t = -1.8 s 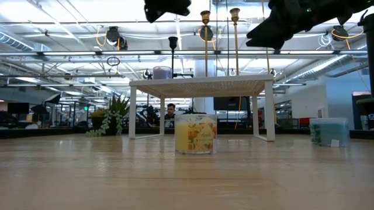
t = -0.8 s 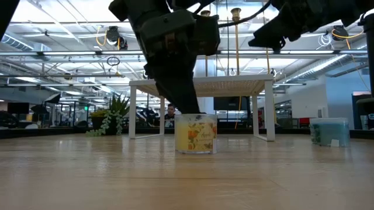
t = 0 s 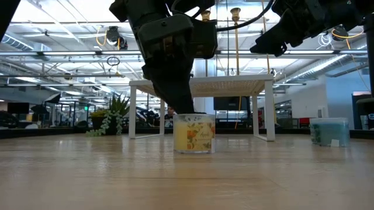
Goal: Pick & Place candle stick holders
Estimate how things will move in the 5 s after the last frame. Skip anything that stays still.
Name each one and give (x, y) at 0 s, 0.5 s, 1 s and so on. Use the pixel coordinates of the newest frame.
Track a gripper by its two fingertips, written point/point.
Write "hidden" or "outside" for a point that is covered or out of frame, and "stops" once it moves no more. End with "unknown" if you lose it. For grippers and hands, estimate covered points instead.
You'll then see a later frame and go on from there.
yellow candle in glass jar: (194, 134) (198, 122) (211, 45) (210, 40) (205, 54) (201, 67) stops
robot's left gripper: (192, 118)/(193, 116) (199, 110)/(199, 110) (207, 31)/(207, 31) (194, 57)/(194, 57) (196, 67)/(197, 67) (196, 67)/(198, 66) (193, 34)/(194, 32) outside outside stops
robot's right gripper: (258, 44)/(254, 52) (258, 44)/(254, 52) (257, 42)/(252, 50) (255, 39)/(251, 48) (255, 39)/(251, 48) (260, 38)/(254, 48) (316, 36)/(296, 53) (333, 104)/(323, 107) (327, 120)/(316, 123) (320, 117)/(312, 119) (316, 121)/(313, 122)

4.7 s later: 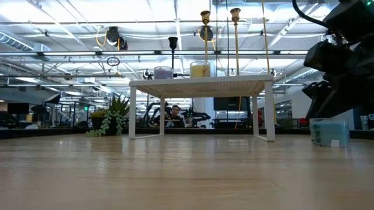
teal candle in glass jar: (330, 132) (323, 129) (320, 114) (277, 47) (245, 60) (240, 69) stops
robot's left gripper: outside outside outside outside outside outside outside outside (104, 7)/(101, 5) (91, 29)/(88, 27) (88, 37)/(85, 36)
robot's right gripper: (322, 119)/(314, 121) (314, 122)/(314, 122) (311, 116)/(311, 116) (275, 31)/(275, 31) (237, 65)/(237, 65) (239, 71)/(239, 71) (249, 45)/(248, 46) (281, 9)/(276, 14) (295, 19)/(290, 23) (308, 43)/(302, 46) (316, 41)/(310, 44)

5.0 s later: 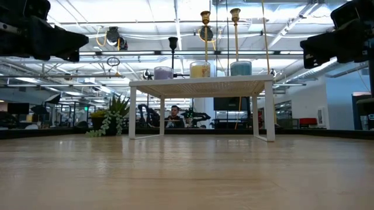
robot's left gripper: (88, 37)/(85, 36) (79, 33)/(76, 32) (76, 39)/(73, 38) (77, 40)/(74, 39) (77, 36)/(74, 35) (71, 32)/(68, 31) (67, 29)/(64, 28) stops
robot's right gripper: (316, 41)/(310, 44) (321, 43)/(315, 46) (317, 42)/(311, 46) (310, 53)/(305, 56) stops

